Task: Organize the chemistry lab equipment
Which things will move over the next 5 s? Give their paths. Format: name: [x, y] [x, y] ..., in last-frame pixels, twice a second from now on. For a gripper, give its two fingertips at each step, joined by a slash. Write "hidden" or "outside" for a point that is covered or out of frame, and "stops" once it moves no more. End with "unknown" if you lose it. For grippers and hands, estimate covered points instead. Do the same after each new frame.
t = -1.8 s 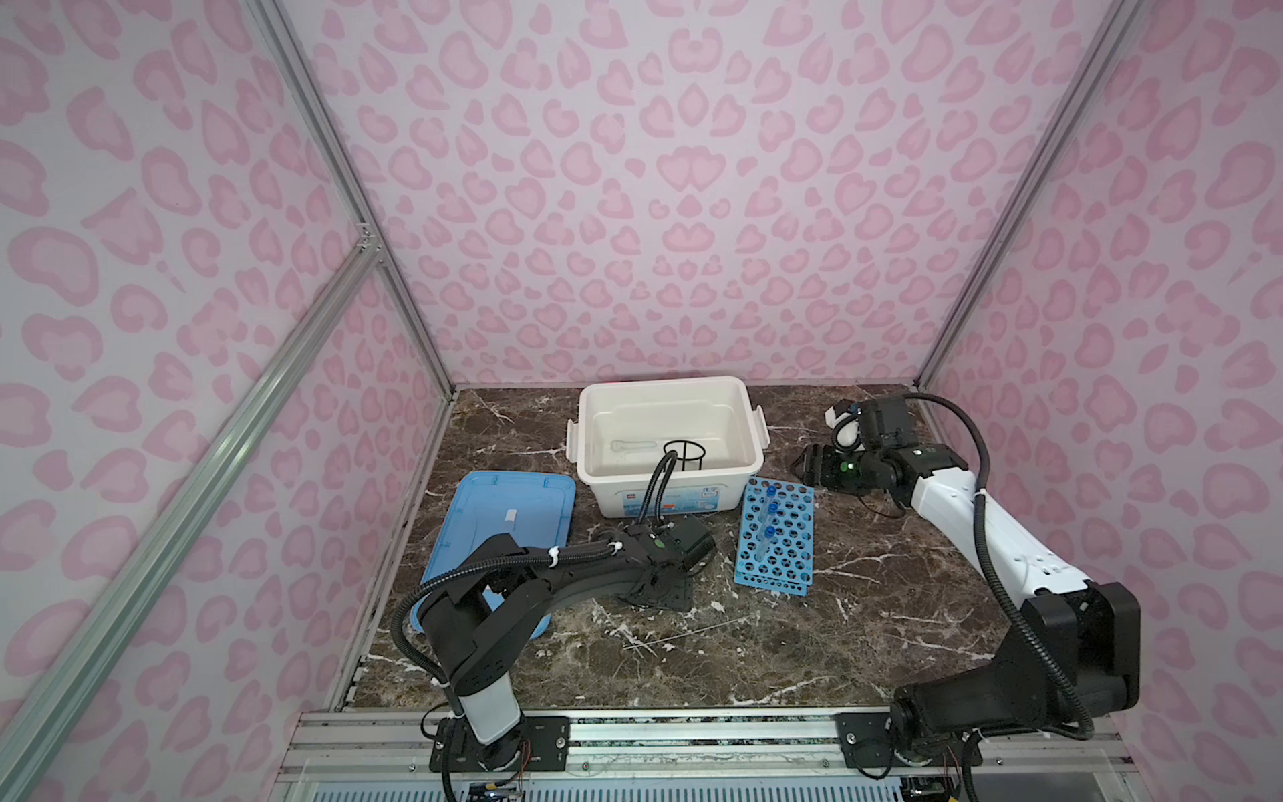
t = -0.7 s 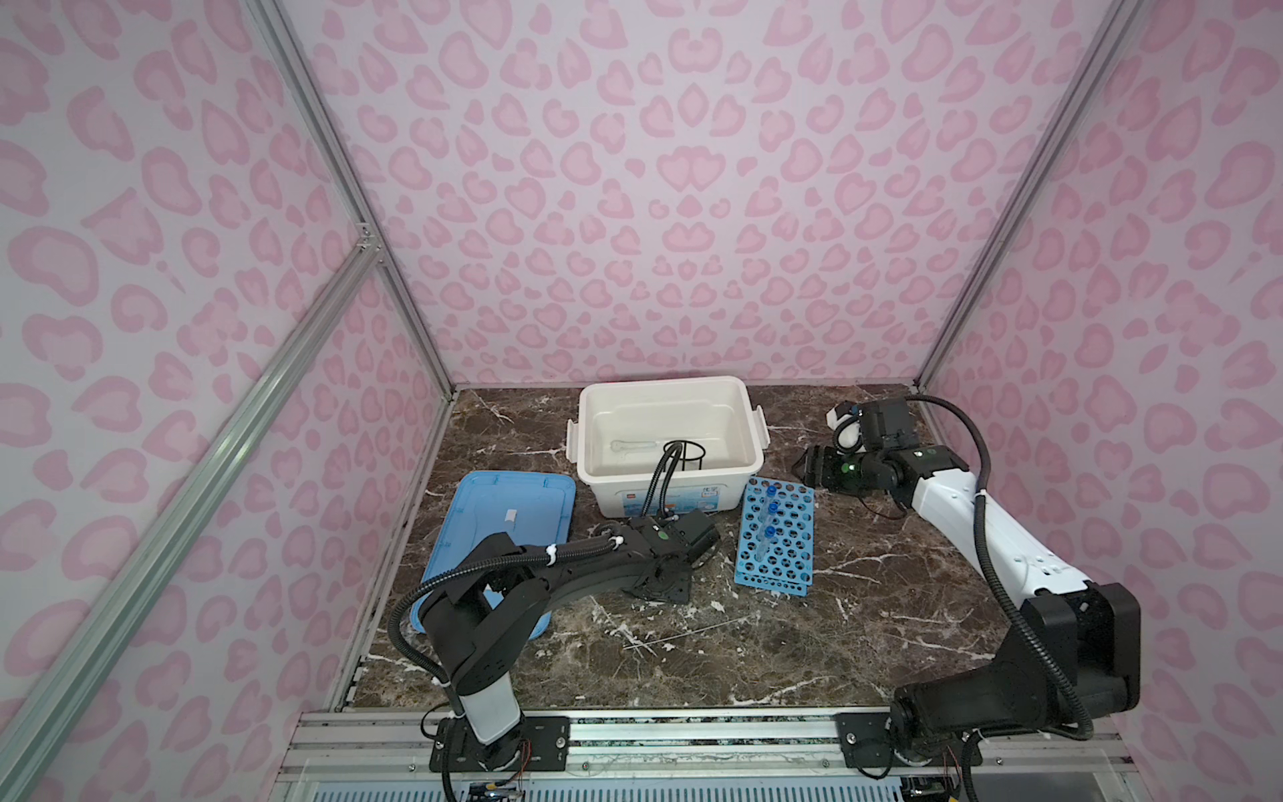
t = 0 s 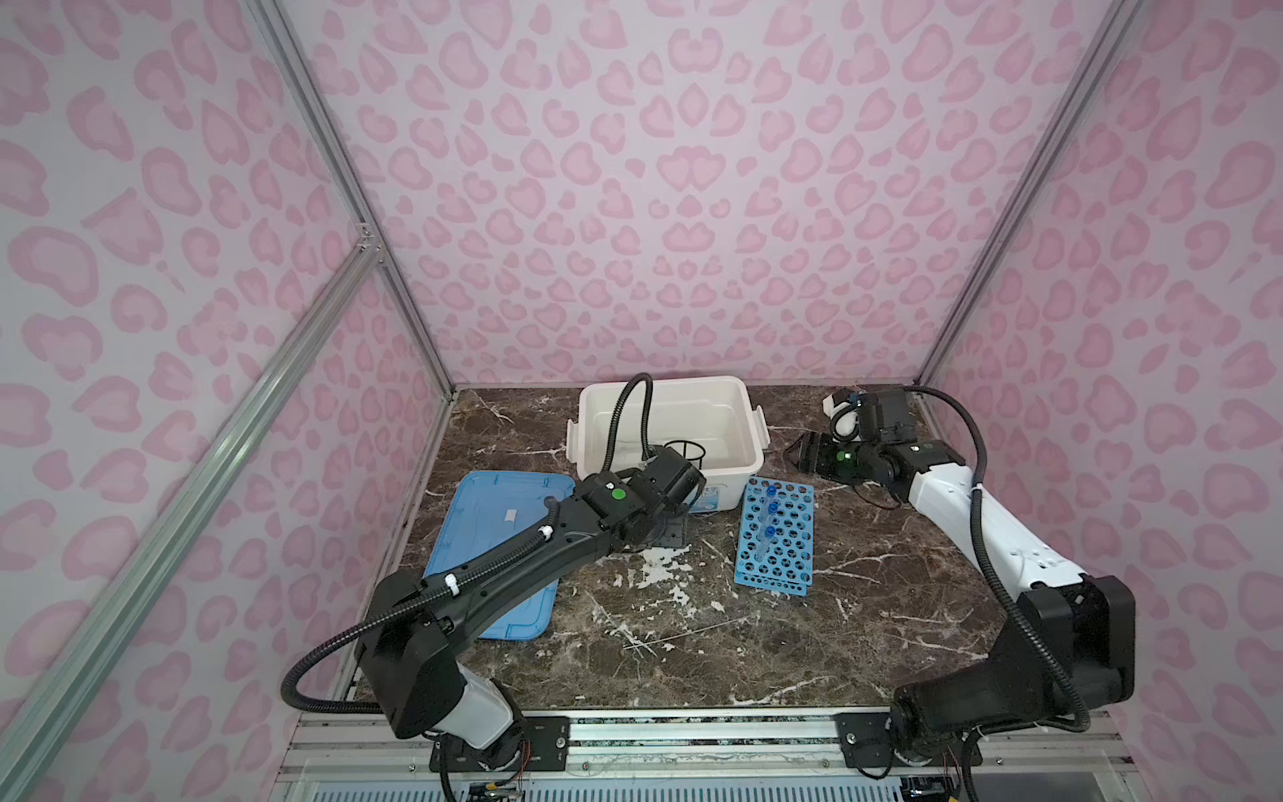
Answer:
robot's left gripper: [639, 524]/[677, 526] [632, 453]/[668, 451] [661, 421]/[693, 419] [679, 433]/[708, 431] [684, 432]/[713, 428] [683, 430]/[711, 426] [668, 421]/[697, 415] [648, 435]/[677, 430] [650, 433]/[678, 429] [655, 441]/[684, 436] [671, 430]/[700, 435]
robot's right gripper: [785, 455]/[813, 463] [768, 442]/[795, 451] [755, 435]/[781, 443] [751, 432]/[777, 440] [750, 432]/[776, 439] [750, 436]/[775, 443] [750, 437]/[776, 444] [749, 436]/[774, 443] stops

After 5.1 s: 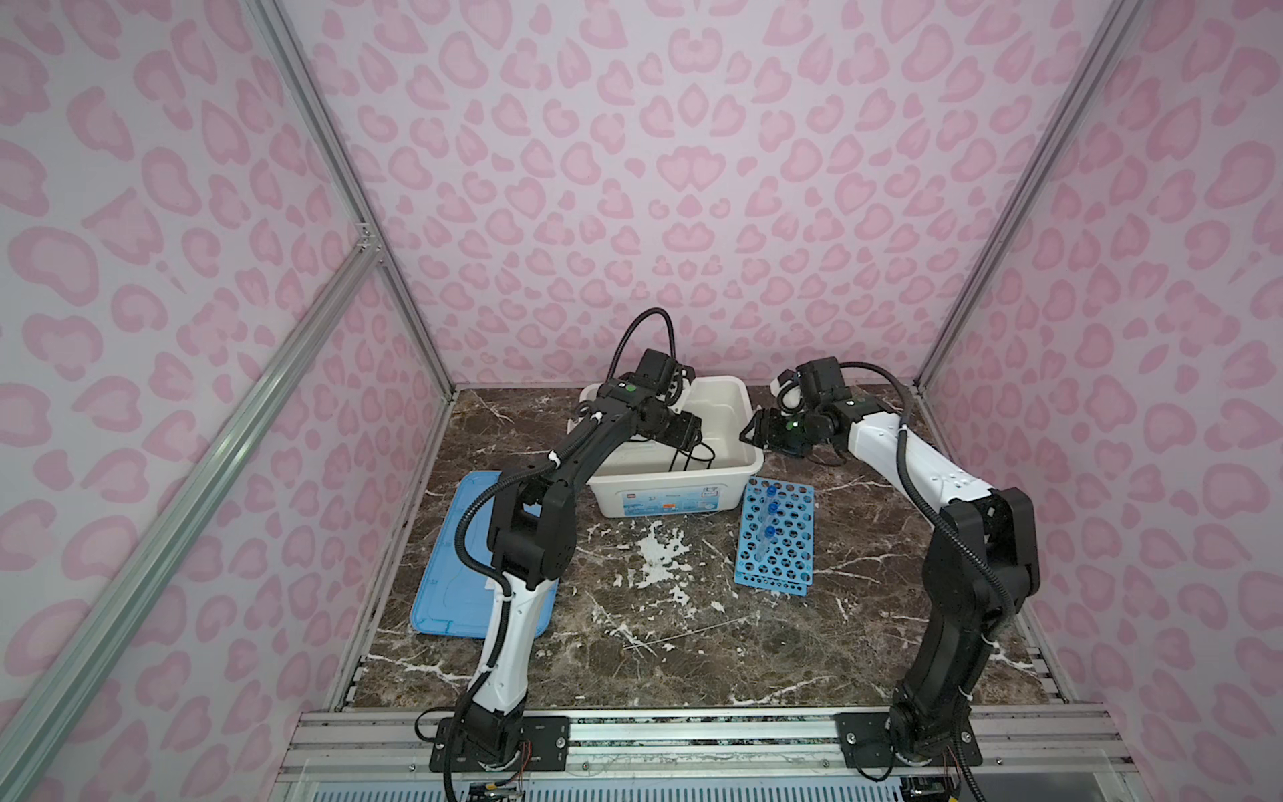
robot's left gripper: [673, 431]/[700, 439] [679, 434]/[699, 452] [684, 428]/[703, 446] [694, 432]/[713, 451] [685, 438]/[703, 458] [676, 442]/[697, 464] [672, 441]/[698, 467] [668, 422]/[700, 449] [658, 391]/[697, 417] [639, 434]/[683, 466] [657, 546]/[691, 594]
robot's right gripper: [741, 438]/[764, 445] [741, 445]/[765, 451] [741, 445]/[765, 451] [740, 447]/[764, 453] [739, 447]/[763, 453] [738, 449]/[762, 455] [738, 449]/[761, 455] [739, 443]/[762, 449] [741, 437]/[766, 443] [757, 431]/[783, 437] [770, 440]/[796, 446]

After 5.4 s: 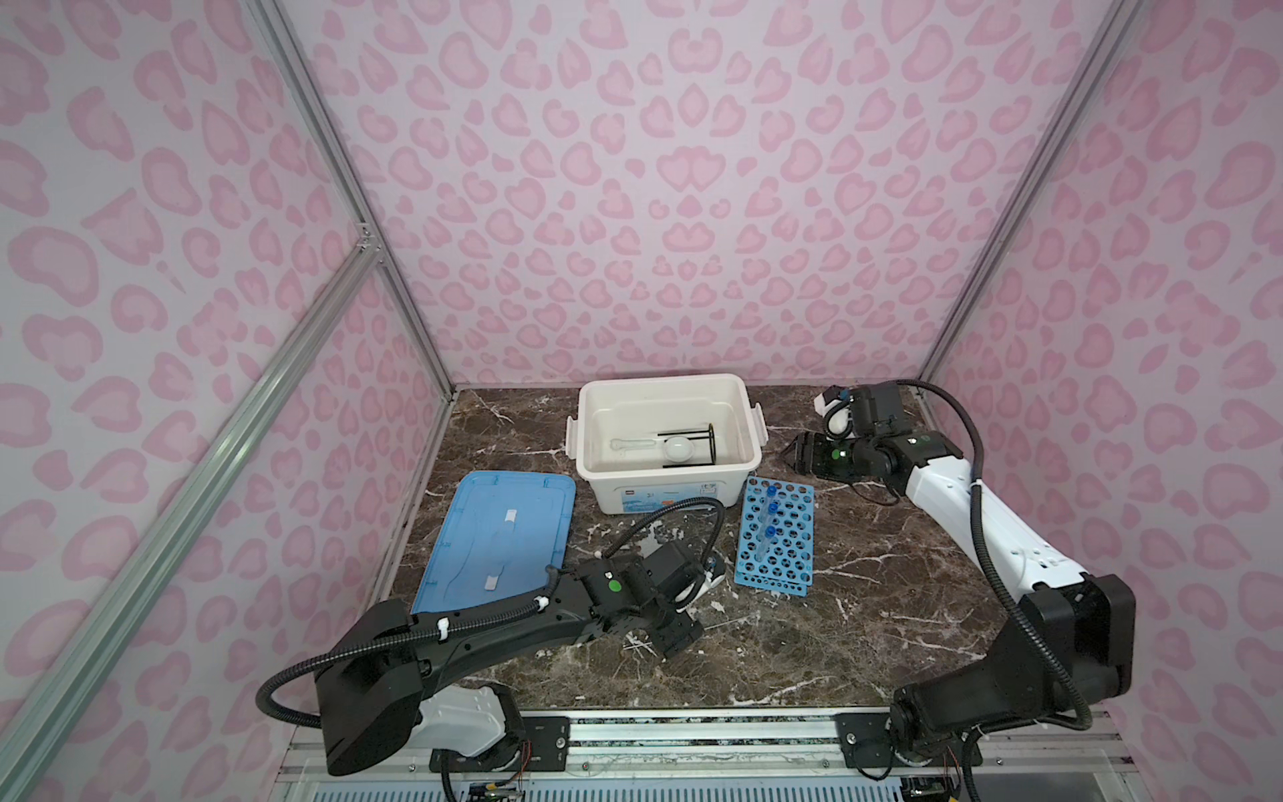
thin metal spatula: [692, 632] [692, 632] [692, 632] [692, 632] [684, 626] [678, 639] [672, 652] [660, 667] [643, 665] [646, 623] [641, 585]
robot's left gripper: [669, 593]/[694, 633] [674, 613]/[693, 643] [681, 616]/[695, 636] [688, 618]/[695, 625] [688, 620]/[691, 622] [688, 621]/[689, 622] [690, 630]/[691, 631] [685, 648]/[686, 648] [656, 645]/[658, 646] [661, 604]/[661, 604] [664, 556]/[666, 557]
robot's right gripper: [782, 457]/[809, 463] [797, 470]/[825, 475] [807, 471]/[836, 477] [811, 469]/[840, 476] [814, 468]/[843, 475] [818, 466]/[847, 474] [823, 465]/[852, 473] [823, 464]/[852, 473] [817, 461]/[844, 470] [815, 453]/[841, 463] [797, 435]/[823, 444]

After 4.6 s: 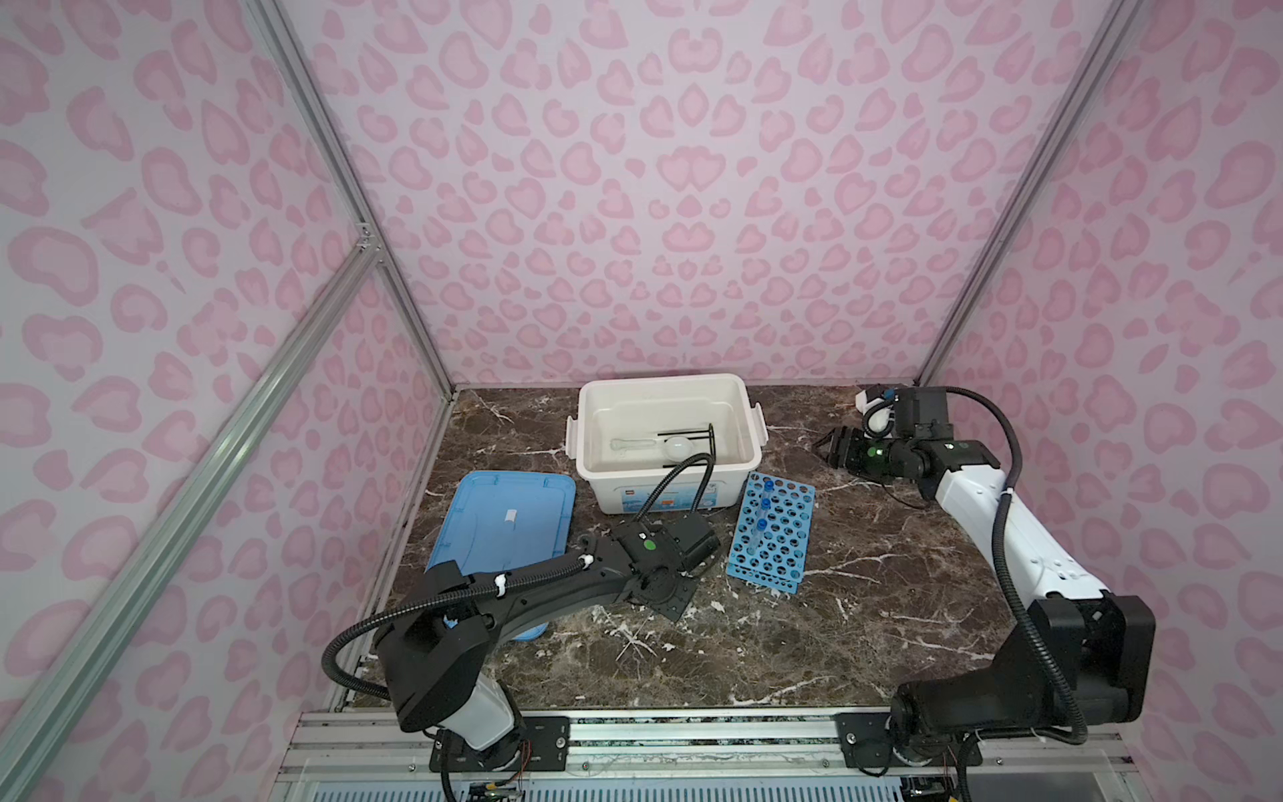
thin metal spatula: [648, 614] [639, 577] [624, 519] [618, 445] [631, 437] [639, 441] [638, 451] hidden hidden [654, 451] [654, 451]
robot's left gripper: [665, 594]/[666, 595] [665, 537]/[666, 538] [650, 479]/[651, 480] [638, 420]/[639, 421] [648, 418]/[649, 419] [655, 425]/[655, 426] [654, 446]/[654, 447] [657, 455]/[657, 456] [653, 458]/[658, 461] [648, 445]/[665, 457] [640, 414]/[670, 431]
robot's right gripper: [813, 449]/[839, 459] [793, 433]/[818, 442] [775, 418]/[800, 427] [767, 409]/[792, 418] stops

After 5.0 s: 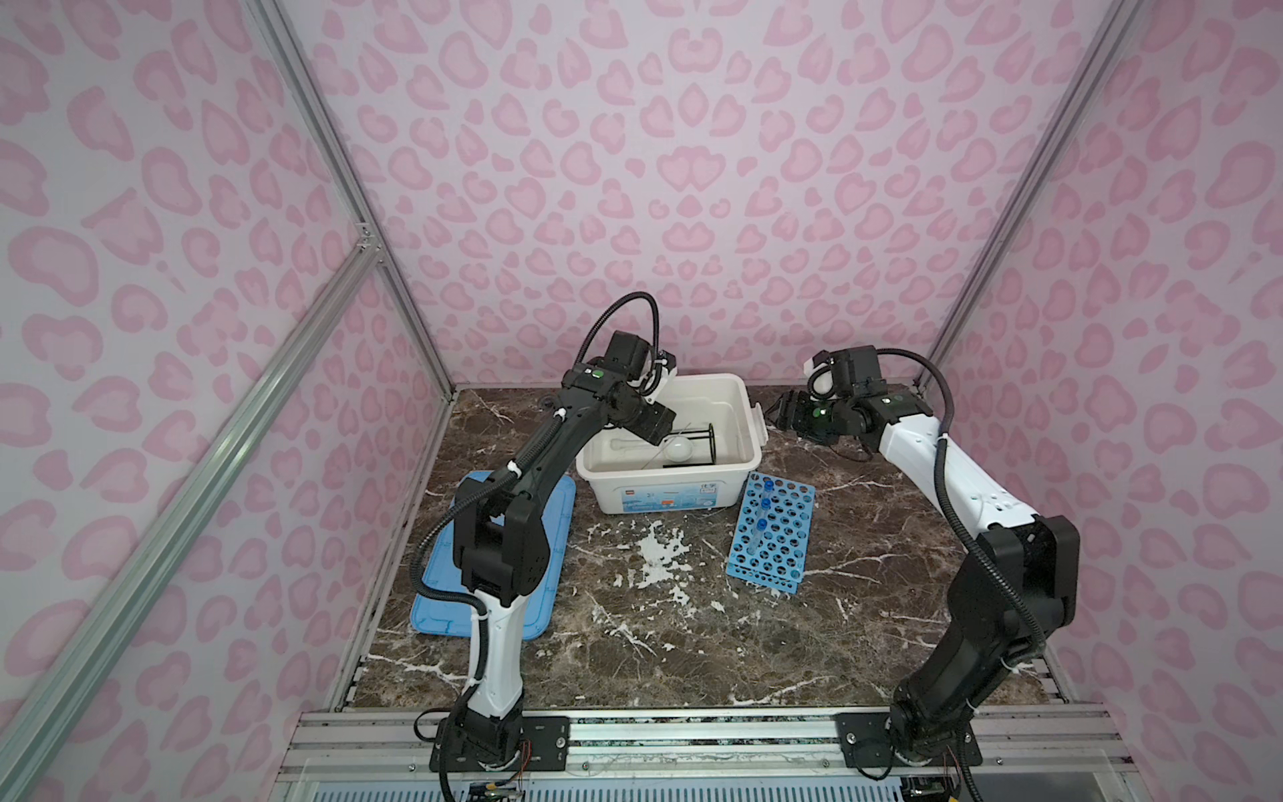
blue plastic lid: [497, 551] [497, 551] [497, 551] [497, 551] [497, 551] [496, 548] [497, 536] [503, 517] [501, 507] [477, 479] [456, 439]
robot's left gripper: [640, 414]/[670, 431] [589, 407]/[633, 422] [440, 493]/[491, 477] [411, 557]/[454, 535] [412, 573]/[446, 555] [416, 573]/[441, 560] [432, 564]/[440, 559] [451, 554]/[452, 553] [441, 534]/[443, 534] [415, 505]/[417, 505] [388, 474]/[390, 474]

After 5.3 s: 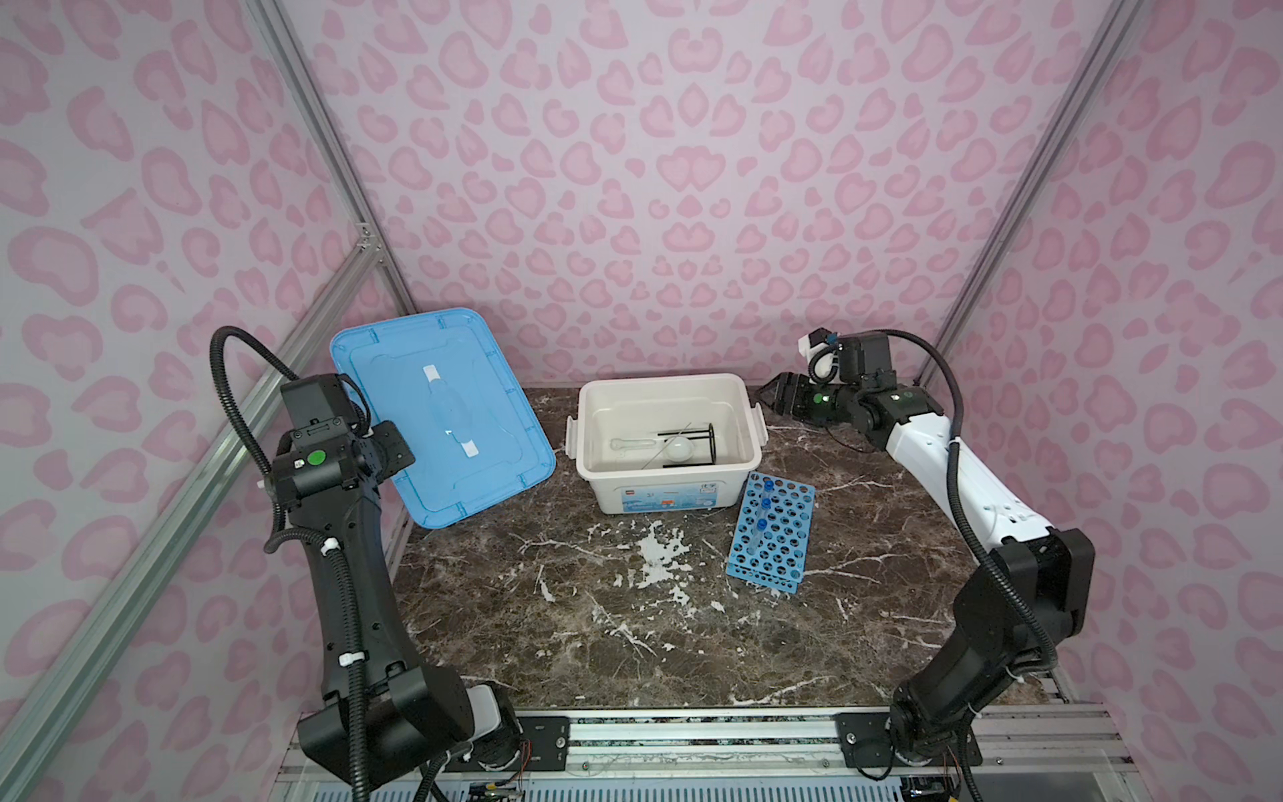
blue plastic lid: [443, 415] [511, 387] [593, 369] [647, 360] [669, 350] [676, 348] [685, 335] [710, 313] [700, 285] [685, 305] [671, 338]
robot's left gripper: [380, 456]/[382, 455] [444, 419]/[446, 418] [532, 397]/[534, 397] [582, 381]/[584, 381] [602, 373]/[603, 372] [611, 372]/[612, 372] [600, 370]/[625, 363] [580, 346]/[624, 332] [582, 318]/[614, 296] [558, 333]/[580, 302] [557, 350]/[573, 316]
robot's right gripper: [756, 395]/[779, 403] [739, 379]/[761, 387] [717, 375]/[735, 384] [713, 375]/[726, 385] [713, 377]/[721, 384] [717, 382]/[719, 384] [723, 376]/[726, 378] [745, 352]/[751, 351] [750, 331]/[757, 328] [721, 356]/[726, 350] [713, 381]/[716, 375]

